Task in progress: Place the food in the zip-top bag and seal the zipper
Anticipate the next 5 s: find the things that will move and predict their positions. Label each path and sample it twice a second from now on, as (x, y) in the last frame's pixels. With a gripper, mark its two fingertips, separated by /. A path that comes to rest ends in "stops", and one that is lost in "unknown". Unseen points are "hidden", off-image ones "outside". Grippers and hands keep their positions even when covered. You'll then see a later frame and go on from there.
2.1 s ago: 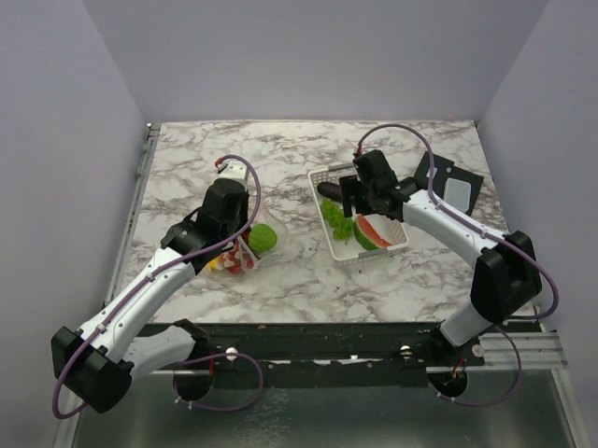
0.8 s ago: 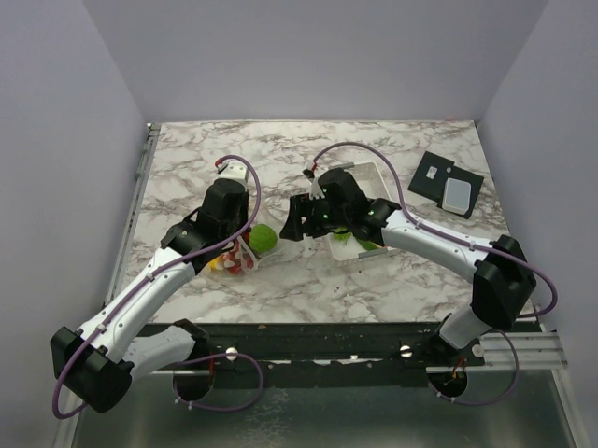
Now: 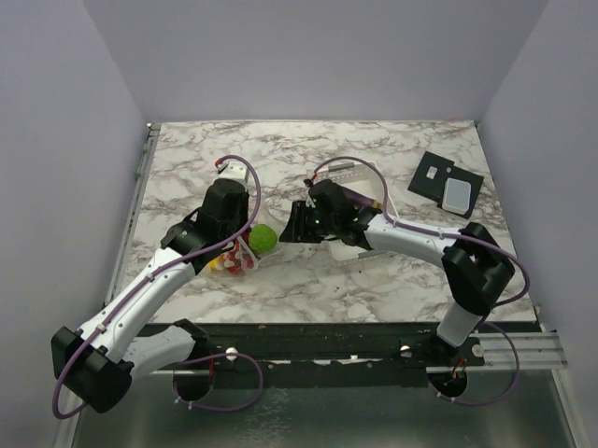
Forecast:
clear zip-top bag with toy food: (249, 244) (249, 240) (265, 235) (282, 233) (282, 226) (283, 227) (281, 224) (273, 228) (263, 234) (254, 241) (254, 240)
round green fruit: (263, 238) (263, 234) (270, 227) (273, 238) (273, 228) (273, 229) (270, 231) (262, 234) (259, 235) stops
robot's left gripper: (242, 211)/(242, 211) (242, 212)/(242, 212) (242, 209)/(242, 209) (253, 216)/(253, 216) (259, 234)/(259, 234) (261, 195)/(261, 195) (261, 207)/(261, 207) (249, 203)/(249, 203) (244, 201)/(244, 201) (249, 209)/(249, 209) (245, 211)/(245, 211)
robot's right gripper: (280, 239)/(291, 240) (283, 235)/(283, 235) (288, 222)/(288, 222) (303, 218)/(303, 218) (305, 238)/(305, 238) (306, 198)/(306, 198) (302, 217)/(302, 217) (302, 221)/(302, 221) (289, 227)/(289, 227) (289, 229)/(300, 225) (316, 206)/(331, 202)

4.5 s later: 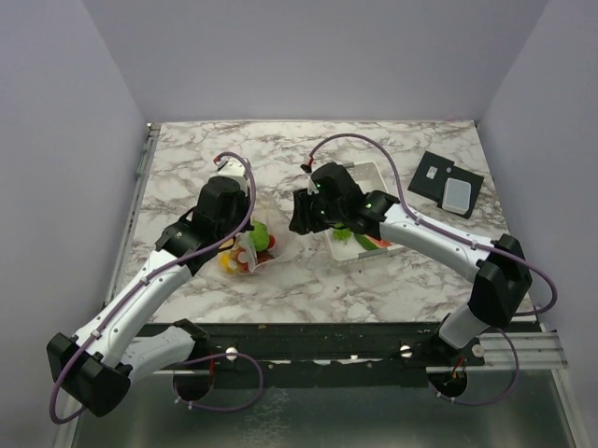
green grape bunch: (336, 220) (336, 220) (336, 220) (336, 220) (336, 220) (338, 219) (342, 210) (345, 201) (333, 203) (313, 210) (293, 232)
robot's right gripper: (290, 227)/(302, 224) (319, 204)/(335, 200) (340, 206)/(358, 203) (331, 215)/(348, 212) (330, 219)/(344, 216) (339, 217)/(339, 217) (345, 209)/(345, 209) (349, 195)/(349, 195) (340, 195)/(340, 195) (319, 205)/(319, 205) (295, 227)/(295, 227)

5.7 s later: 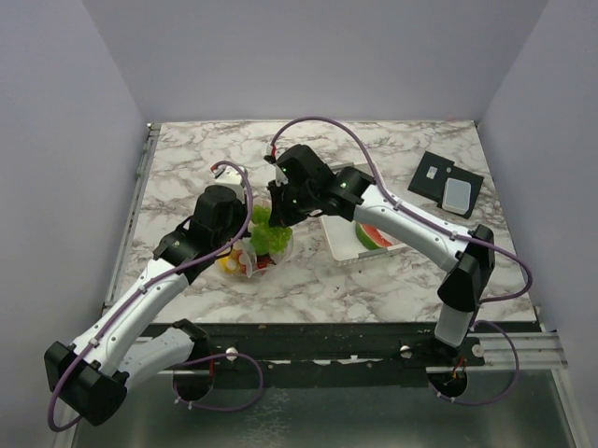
clear zip-top bag with toy food: (255, 238) (255, 239) (254, 240) (253, 242) (254, 243) (254, 243) (254, 243) (254, 241) (260, 233) (277, 227) (265, 232)
green grape bunch: (270, 232) (266, 231) (264, 230) (264, 229) (266, 229) (266, 230) (267, 230) (267, 230) (268, 220) (278, 212) (269, 216)
robot's right gripper: (272, 224)/(272, 224) (265, 224)/(265, 224) (264, 213)/(264, 213) (254, 210)/(263, 207) (262, 213)/(277, 209) (275, 219)/(290, 215) (287, 231)/(305, 227) (290, 230)/(296, 228) (289, 211)/(289, 211) (298, 200)/(298, 200) (296, 211)/(296, 211)

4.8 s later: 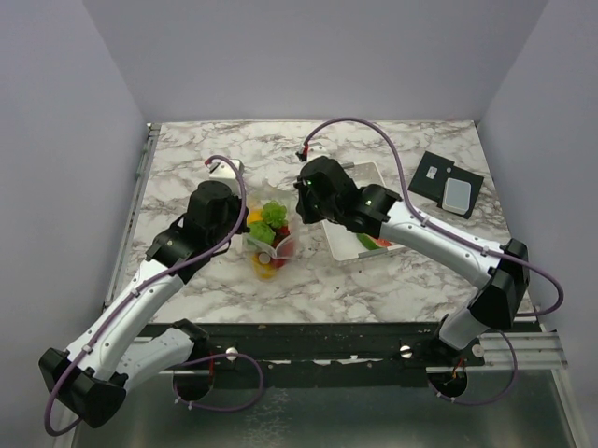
clear zip-top bag with toy food: (270, 230) (256, 236) stops
green grape bunch: (274, 215) (262, 219) (261, 221) (262, 222) stops
purple eggplant: hidden (348, 196) (348, 196) (348, 196) (348, 196) (348, 196) (348, 196) (344, 197) (343, 201) (344, 196) (332, 199)
robot's right gripper: (299, 208)/(299, 208) (291, 216)/(291, 216) (288, 220)/(297, 217) (301, 201)/(321, 196) (339, 195)/(362, 192) (348, 211)/(372, 204) (352, 204)/(377, 196) (351, 212)/(374, 205) (352, 222)/(367, 217) stops

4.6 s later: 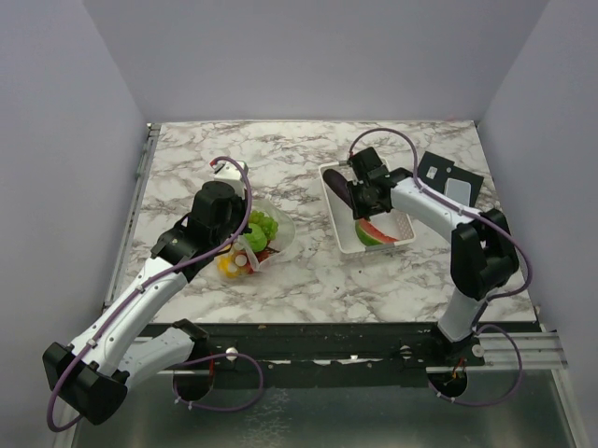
purple eggplant: (345, 193) (327, 201) (309, 209) (290, 218) (275, 225) stops
robot's right gripper: (357, 217)/(366, 215) (350, 223)/(359, 219) (334, 242)/(342, 235) (320, 253)/(328, 246) (305, 248)/(312, 240) (291, 246)/(305, 234) (301, 243)/(321, 230) (295, 254)/(314, 245) (288, 248)/(305, 241) (289, 246)/(303, 241) (292, 247)/(300, 244)

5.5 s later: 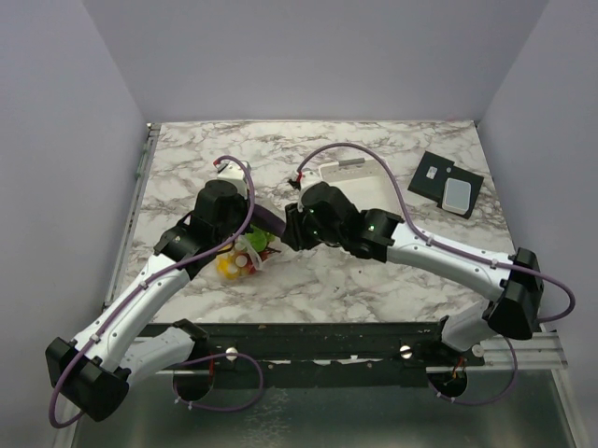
purple eggplant: (269, 222) (258, 226) (252, 223) (249, 220) (248, 217) (249, 218) stops
robot's left gripper: (252, 211)/(252, 211) (254, 212)/(254, 212) (260, 215)/(260, 215) (262, 217)/(262, 217) (262, 218)/(262, 218) (258, 216)/(258, 216) stops
robot's right gripper: (284, 238)/(291, 234) (276, 242)/(283, 238) (270, 237)/(278, 234) (265, 235)/(273, 232) (263, 231)/(271, 228) (260, 229)/(280, 223) (277, 216)/(299, 209) (318, 207)/(342, 200) (347, 211)/(371, 207) (352, 225)/(376, 222) (351, 235)/(377, 230)

